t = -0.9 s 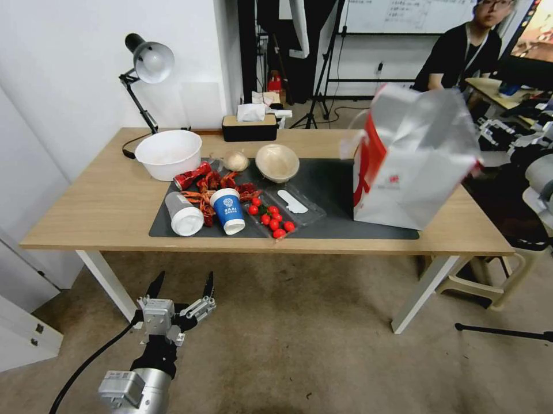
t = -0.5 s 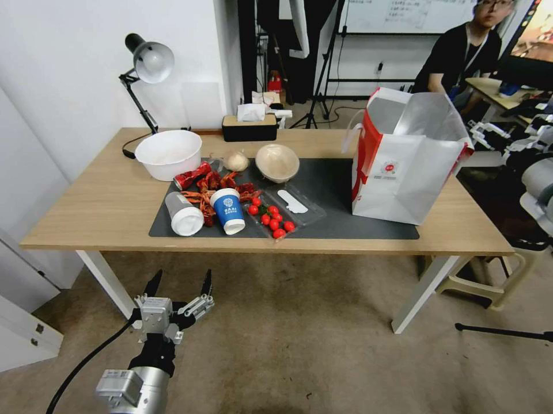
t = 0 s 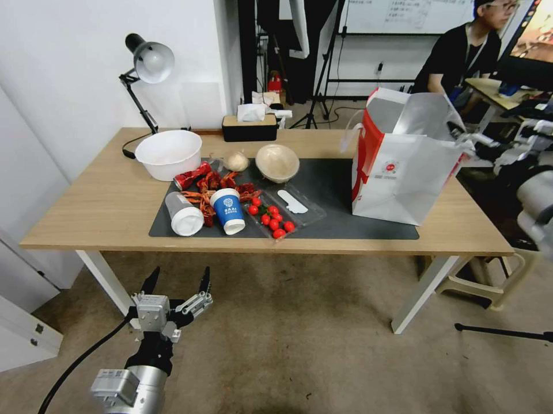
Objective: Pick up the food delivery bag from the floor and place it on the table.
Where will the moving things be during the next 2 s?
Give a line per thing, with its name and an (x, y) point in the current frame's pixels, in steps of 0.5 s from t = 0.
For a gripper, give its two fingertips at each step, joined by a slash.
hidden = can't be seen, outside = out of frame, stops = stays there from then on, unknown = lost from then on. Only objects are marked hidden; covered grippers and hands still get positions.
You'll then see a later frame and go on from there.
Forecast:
robot's left gripper: (162, 268)/(210, 267) (157, 264)/(206, 263) (166, 260)/(213, 261) (173, 266)/(219, 270) (176, 271)/(220, 274)
robot's right gripper: (485, 131)/(448, 124) (470, 146)/(424, 148) (459, 232)/(414, 229) (439, 261)/(397, 257) (432, 262)/(392, 259)

